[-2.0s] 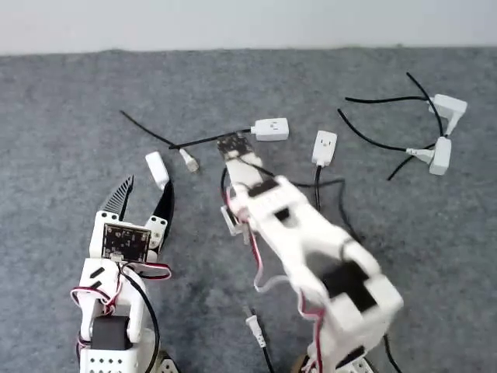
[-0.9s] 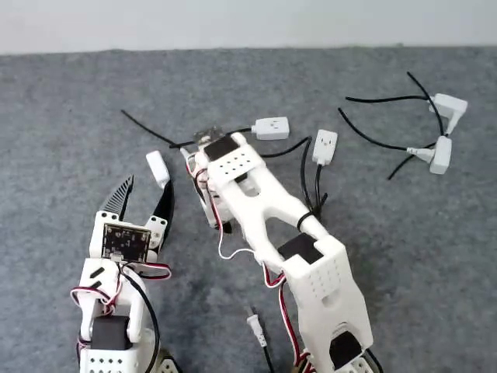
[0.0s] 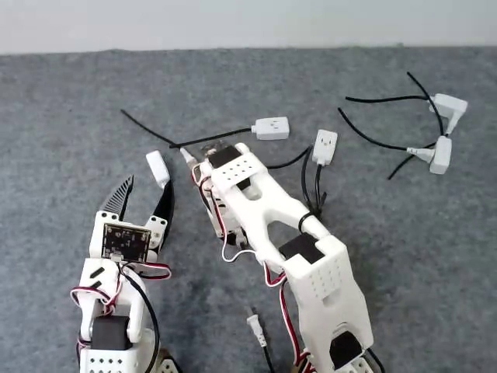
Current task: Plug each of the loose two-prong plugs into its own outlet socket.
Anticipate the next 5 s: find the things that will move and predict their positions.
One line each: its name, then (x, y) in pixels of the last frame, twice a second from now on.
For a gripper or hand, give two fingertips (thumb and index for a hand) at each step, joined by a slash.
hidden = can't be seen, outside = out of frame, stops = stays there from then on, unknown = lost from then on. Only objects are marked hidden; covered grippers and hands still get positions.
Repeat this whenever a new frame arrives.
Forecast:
white two-prong plug with black cord: hidden hidden hidden hidden (49, 47) (39, 51) (47, 72) (241, 84) (312, 62) (383, 40) (432, 24)
left gripper: (133, 176)/(171, 180) (133, 175)/(171, 180) (145, 169)/(182, 181) (157, 163)/(194, 183) (169, 160)/(199, 180) (179, 162)/(196, 173) (180, 173)/(197, 182) (158, 177)/(183, 186) (140, 175)/(170, 183) (123, 173)/(157, 179) (111, 170)/(149, 175)
right gripper: (235, 244)/(245, 239) (221, 194)/(228, 191) (187, 166)/(195, 162) (154, 138)/(161, 132) (132, 121)/(139, 114) (130, 121)/(137, 114) (144, 146)/(151, 139) (152, 176)/(162, 166) (231, 136)/(241, 129) (310, 96)/(320, 91) (370, 67)/(379, 65)

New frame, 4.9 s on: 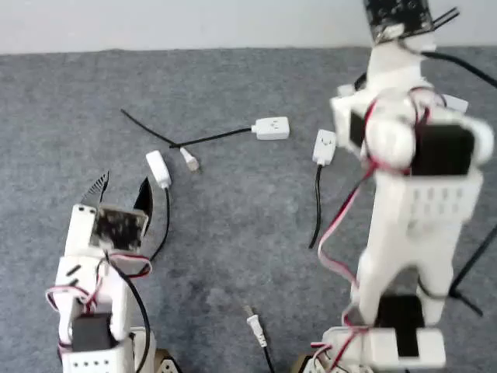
white two-prong plug with black cord: (440, 22) (403, 35) (366, 49) (329, 62) (327, 82) (327, 87) (304, 164) stops
left gripper: (109, 171)/(147, 176) (119, 168)/(156, 168) (130, 165)/(166, 160) (141, 162)/(175, 152) stops
right gripper: (374, 64)/(383, 61) (358, 80)/(366, 78) (342, 97)/(349, 95) (326, 113)/(332, 111) (324, 127)/(330, 124) (325, 131)/(331, 128) (315, 155)/(329, 148) (313, 156)/(333, 146) (317, 150)/(340, 139) (326, 140)/(351, 129) (323, 176)/(350, 165)
human hand: outside outside outside (450, 371)/(461, 358) (412, 371)/(419, 365) outside outside outside outside outside outside

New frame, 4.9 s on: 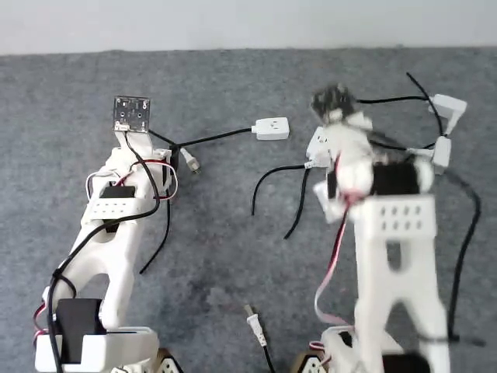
white two-prong plug with black cord: (303, 167) (303, 167) (303, 167) (303, 167) (300, 162) (332, 153) (344, 155) (325, 164) (419, 143) (443, 107) (443, 107)
white outlet socket with black cord: (314, 159) (314, 159) (314, 159) (314, 159) (313, 159) (310, 185) (307, 202) (307, 201) (386, 144) (409, 126) (409, 126)
right gripper: (326, 167)/(353, 157) (312, 210)/(338, 198) (311, 223)/(335, 211) stops
human hand: outside outside outside (344, 186)/(340, 151) (311, 169)/(308, 147) (327, 157)/(337, 149) (328, 162)/(347, 155) (310, 175)/(328, 165) (377, 145)/(401, 121) (460, 303)/(475, 263) outside

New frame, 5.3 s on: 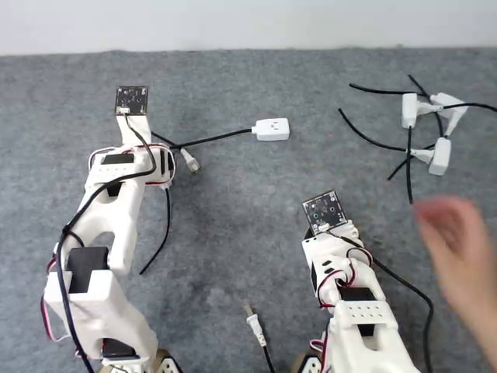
white outlet socket with black cord: (254, 131) (254, 131) (240, 148) (207, 179) (182, 204) stops
left gripper: (137, 162)/(170, 155) (137, 162)/(170, 155) (137, 162)/(170, 155) (137, 162)/(170, 155) (136, 163)/(170, 158) (131, 169)/(168, 169) (128, 176)/(167, 179) (127, 181)/(166, 184) (129, 183)/(167, 186) (136, 193)/(172, 194) (136, 193)/(172, 194)
right gripper: (310, 223)/(335, 211) (310, 223)/(335, 211) (310, 223)/(335, 211) (310, 223)/(335, 211) (307, 223)/(332, 211) (292, 225)/(317, 211) (269, 252)/(293, 235) (250, 285)/(272, 266) (245, 303)/(265, 286) (246, 303)/(264, 289) (235, 321)/(250, 308)
human hand: (418, 216)/(415, 204) (294, 164)/(297, 120) (280, 155)/(271, 131) outside outside outside outside outside outside outside outside

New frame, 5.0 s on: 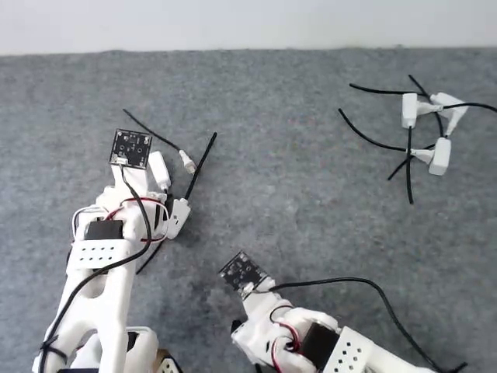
white two-prong plug with black cord: (252, 340) hidden hidden (242, 361) (242, 361) hidden hidden hidden (248, 337) (249, 314) (252, 276)
left gripper: (136, 193)/(172, 194) (136, 193)/(172, 193) (136, 190)/(171, 190) (135, 188)/(170, 188) (135, 187)/(170, 187) (136, 189)/(171, 189) (138, 193)/(173, 195) (138, 192)/(173, 194) (138, 192)/(173, 194) (146, 192)/(182, 196) (160, 192)/(196, 200)
right gripper: (235, 321)/(250, 308) (230, 332)/(245, 319) (231, 327)/(245, 315) (232, 323)/(245, 312) (218, 319)/(235, 306) (215, 342)/(232, 324) (220, 346)/(235, 329) (226, 356)/(236, 344) (232, 340)/(240, 330) (236, 307)/(244, 298) (237, 268)/(246, 259)

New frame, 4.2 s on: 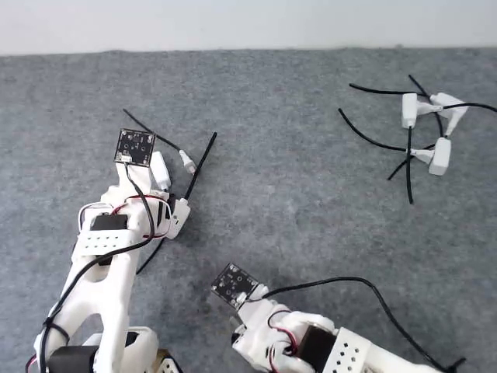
white two-prong plug with black cord: (248, 337) (250, 299) (253, 261) (256, 222) (253, 225) (246, 230) (242, 238) (247, 238) (250, 236) (248, 232) (247, 233)
left gripper: (138, 192)/(173, 194) (152, 192)/(187, 197) (165, 191)/(201, 201) (179, 191)/(215, 205) (190, 204)/(226, 222) (196, 201)/(229, 221) (192, 196)/(225, 214) (194, 197)/(225, 214) (197, 199)/(228, 217) (206, 207)/(235, 227) (201, 206)/(232, 226)
right gripper: (235, 330)/(242, 322) (236, 291)/(245, 282) (238, 252)/(247, 243) (240, 213)/(250, 204) (238, 218)/(248, 208) (230, 224)/(239, 214) (225, 233)/(233, 223) (230, 231)/(238, 221) stops

